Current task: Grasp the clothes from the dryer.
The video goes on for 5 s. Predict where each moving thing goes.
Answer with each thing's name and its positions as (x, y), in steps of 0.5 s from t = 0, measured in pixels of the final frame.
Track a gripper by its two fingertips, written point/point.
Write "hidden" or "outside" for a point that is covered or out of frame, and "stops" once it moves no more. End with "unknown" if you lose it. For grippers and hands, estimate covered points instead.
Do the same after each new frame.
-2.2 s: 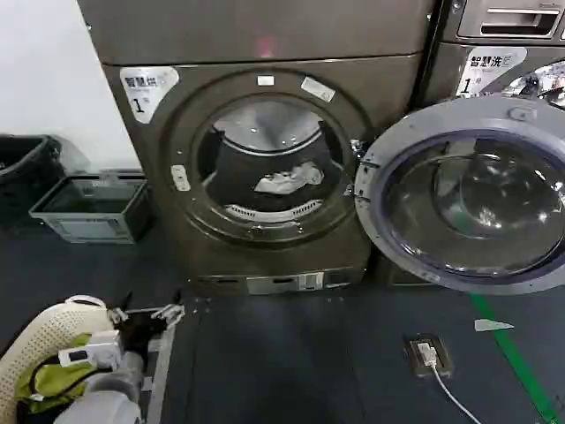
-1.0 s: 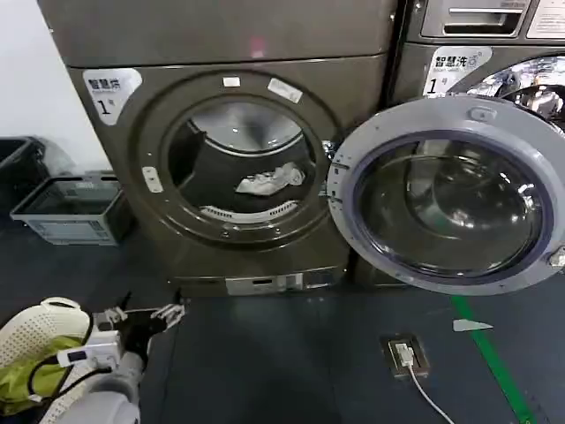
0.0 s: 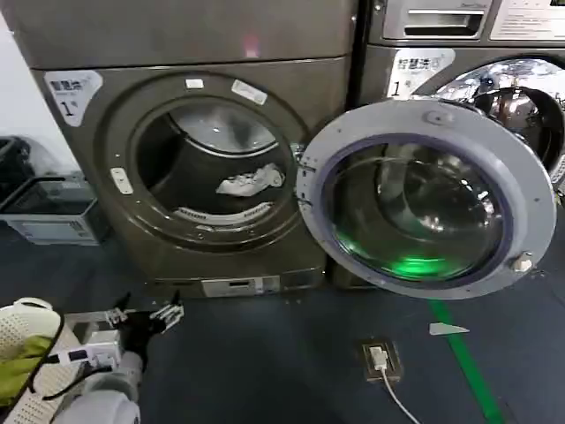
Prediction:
light grey cloth: (251, 181) (234, 182) (236, 183) (236, 192) (236, 200) (235, 208) (232, 217) (229, 228) (226, 238) (224, 245) (222, 252)
robot gripper: (130, 292)/(178, 291) (135, 292)/(183, 291) (136, 292)/(184, 291) (137, 293)/(185, 292) (138, 294)/(186, 293) (140, 294)/(188, 292) (141, 295)/(190, 294) (143, 296)/(191, 296) (145, 298)/(192, 298) (152, 287)/(197, 288) (160, 277)/(202, 279)

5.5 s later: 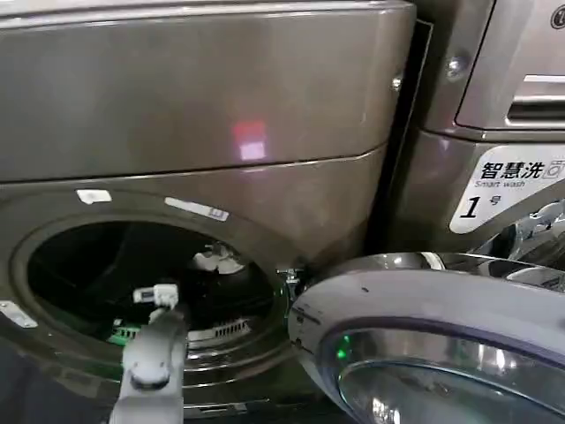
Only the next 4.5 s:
light grey cloth: (220, 259) (220, 259) (220, 259) (220, 259) (220, 259) (221, 260) (221, 260) (222, 260) (224, 259) (205, 224)
robot gripper: (168, 267)/(207, 269) (190, 233)/(225, 239) (188, 227)/(223, 234) (187, 234)/(221, 240) (190, 242)/(222, 248) (192, 250)/(223, 254) (194, 258)/(224, 260) (198, 263)/(221, 264) (204, 264)/(212, 264) (196, 224)/(203, 225)

